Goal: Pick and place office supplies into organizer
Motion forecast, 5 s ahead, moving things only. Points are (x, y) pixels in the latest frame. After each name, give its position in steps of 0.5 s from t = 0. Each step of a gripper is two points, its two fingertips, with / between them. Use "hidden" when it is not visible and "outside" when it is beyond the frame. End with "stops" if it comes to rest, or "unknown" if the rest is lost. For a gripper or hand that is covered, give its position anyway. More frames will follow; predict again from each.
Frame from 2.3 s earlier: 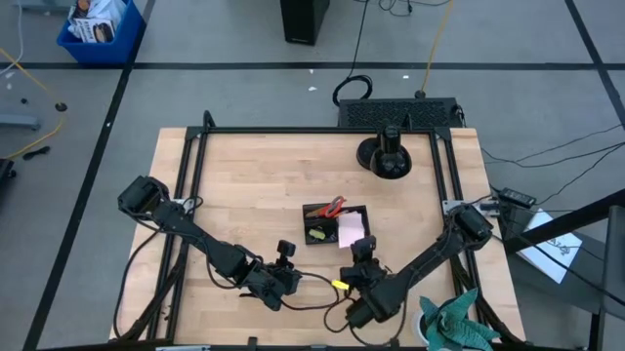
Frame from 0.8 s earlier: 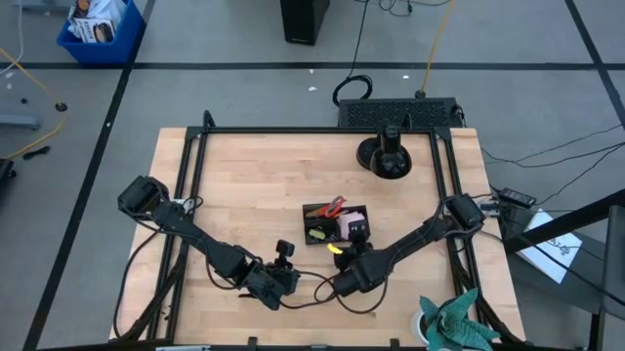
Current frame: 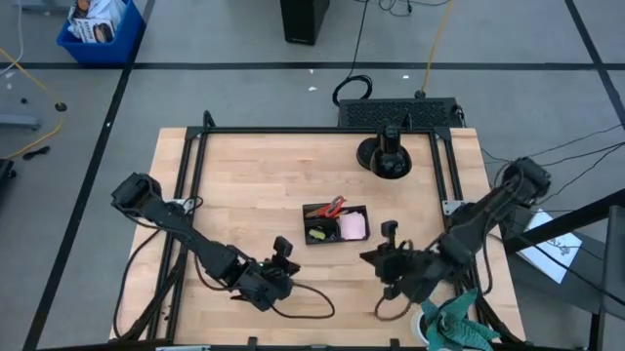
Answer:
robot's left gripper: (301, 267)/(300, 269) (300, 244)/(300, 244) (307, 248)/(307, 248) (308, 246)/(307, 247) (308, 246)/(307, 247) (303, 238)/(303, 239) (274, 215)/(274, 215) (283, 228)/(283, 229) (279, 214)/(279, 215) (260, 205)/(260, 205) (254, 203)/(254, 203)
robot's right gripper: (361, 254)/(361, 253) (356, 236)/(356, 236) (357, 205)/(357, 205) (357, 199)/(357, 199) (356, 204)/(356, 204) (355, 201)/(355, 201) (378, 216)/(378, 216) (386, 230)/(386, 230) (391, 227)/(391, 227) (389, 219)/(389, 219) (390, 218)/(390, 218)

